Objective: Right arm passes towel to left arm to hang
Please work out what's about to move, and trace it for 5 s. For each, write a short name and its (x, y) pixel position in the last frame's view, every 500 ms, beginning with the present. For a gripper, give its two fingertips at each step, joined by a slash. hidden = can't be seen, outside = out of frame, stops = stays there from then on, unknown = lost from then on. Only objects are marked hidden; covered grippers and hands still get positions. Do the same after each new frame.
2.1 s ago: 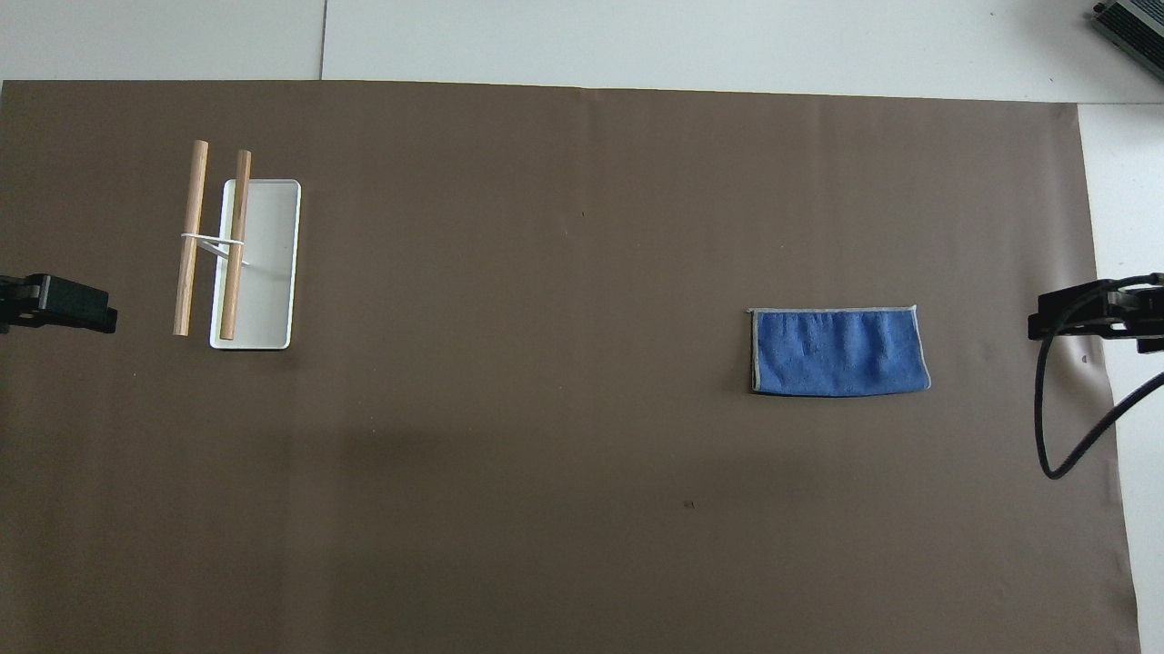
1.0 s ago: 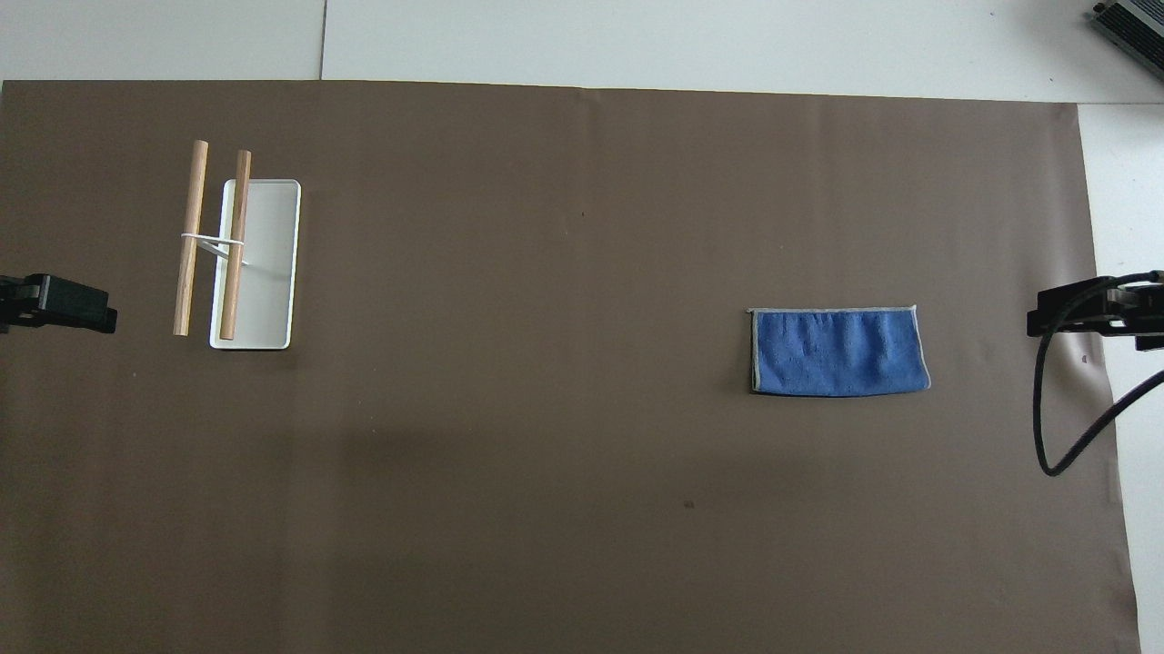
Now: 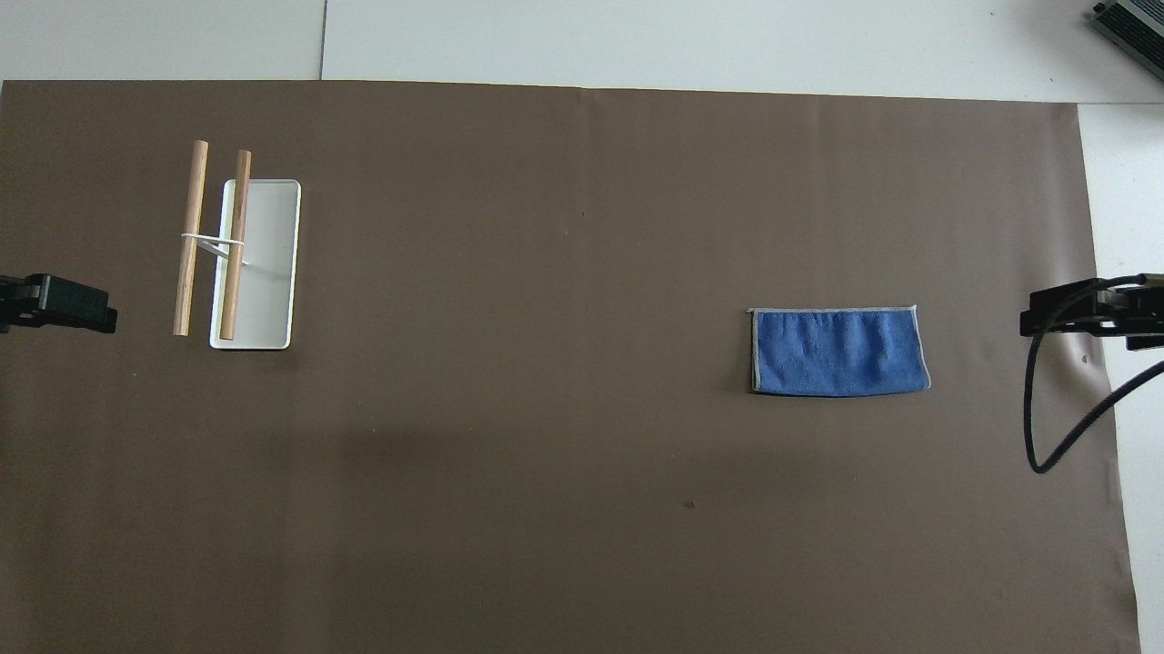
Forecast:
blue towel: (838, 352) (838, 352) (838, 352) (838, 352) (838, 352) (838, 352) (832, 346) (825, 339) (771, 277) (687, 257) (593, 250)
robot's right gripper: (1129, 338)/(1029, 324) (997, 334)/(913, 329) (899, 339)/(830, 339) (878, 351)/(816, 353) (881, 348)/(820, 351) (873, 349)/(824, 351) (848, 346)/(845, 346) (834, 306)/(831, 306) (756, 260)/(754, 259) (674, 252)/(672, 252) (599, 248)/(597, 247)

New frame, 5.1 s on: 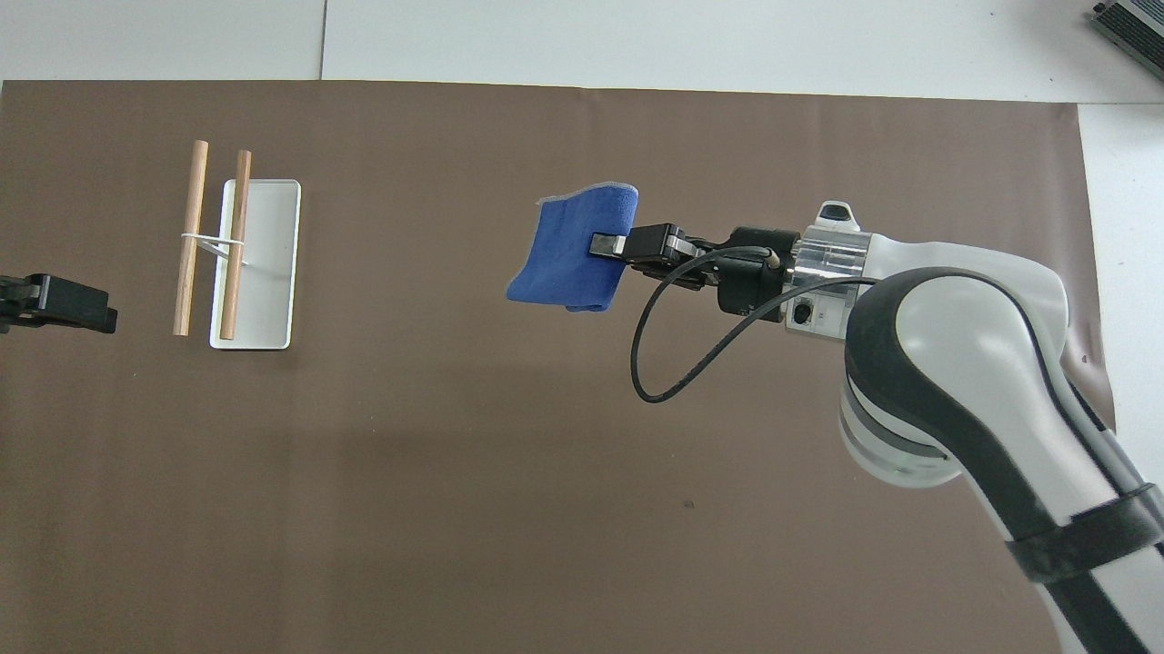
blue towel: (575, 249) (541, 256) (514, 254) (499, 251) stops
robot's left gripper: (103, 320)/(3, 320) (103, 320)/(3, 320) (103, 320)/(3, 320) (103, 320)/(3, 320) (103, 320)/(3, 320) (103, 320)/(3, 320) (104, 322)/(3, 322) (174, 296)/(92, 325) (327, 239)/(287, 313) (427, 212)/(421, 302) (463, 261)/(454, 347)
robot's right gripper: (592, 245)/(590, 243) (542, 252)/(541, 250) (520, 246)/(519, 244) (516, 246)/(515, 245) (516, 246)/(515, 245) (516, 245)/(515, 244) (516, 244)/(515, 242) (516, 244)/(514, 242) (517, 243)/(516, 241) (503, 252)/(502, 251) (504, 252)/(503, 250)

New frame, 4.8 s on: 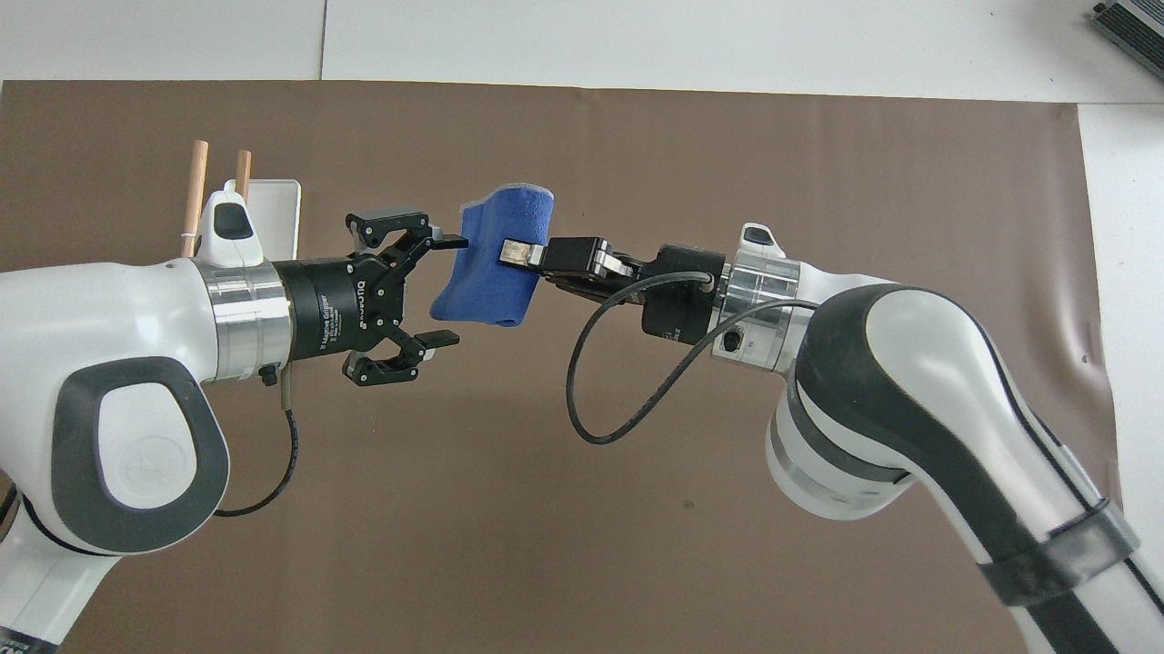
blue towel: (493, 256) (496, 258) (498, 256) (399, 283) (385, 284) (353, 281) (268, 265) (236, 252) (200, 242) (193, 247) (227, 252)
robot's left gripper: (457, 242)/(450, 329) (458, 264)/(457, 325) (444, 273)/(444, 275) (363, 252)/(363, 254) (308, 252)/(308, 254) (263, 244)/(263, 246) (203, 212)/(202, 213) (141, 179)/(139, 180) (89, 209)/(88, 210) (87, 230)/(86, 231) (90, 225)/(61, 256)
robot's right gripper: (504, 252)/(503, 250) (504, 252)/(503, 250) (504, 252)/(503, 250) (543, 230)/(530, 217) (649, 226)/(600, 209) (748, 216)/(690, 220) (815, 237)/(746, 251) (921, 248)/(835, 249) (1135, 282)/(1030, 262) (1142, 327)/(1042, 303) (1145, 331)/(1044, 311)

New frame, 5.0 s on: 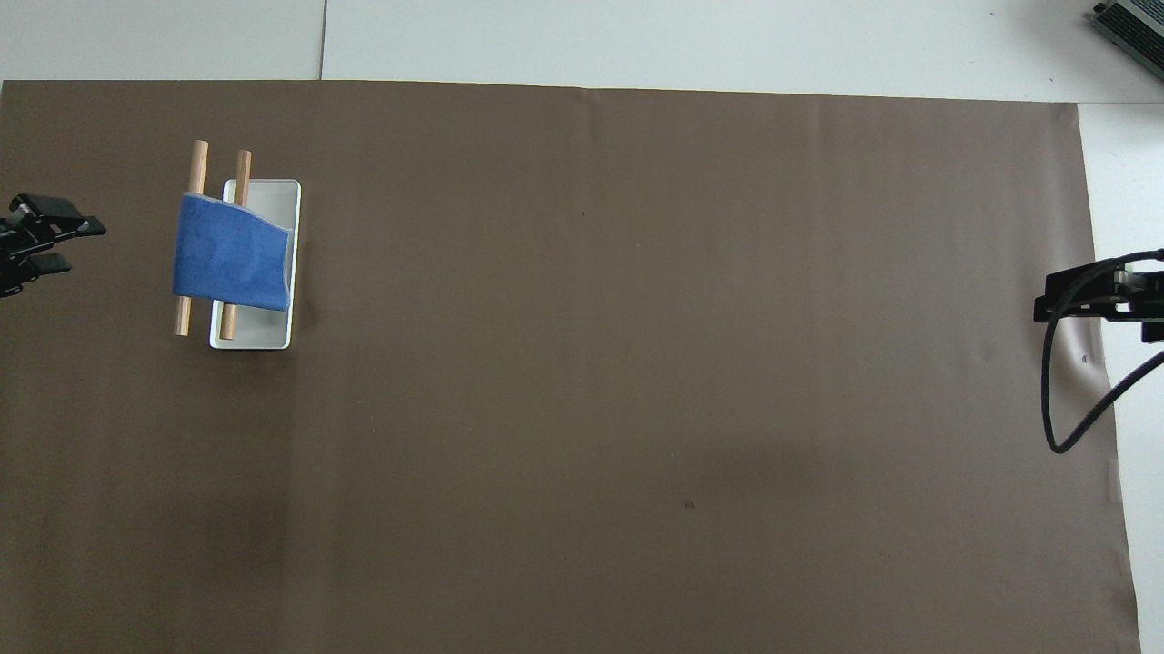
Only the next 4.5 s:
robot's left gripper: (90, 224)/(59, 257) (94, 234)/(43, 284) (182, 286)/(111, 320) (199, 315)/(111, 326) (153, 271)/(57, 280) (132, 256)/(31, 266) (131, 269)/(28, 278) (128, 276)/(23, 279) (121, 283)/(14, 284) (113, 286)/(4, 287)

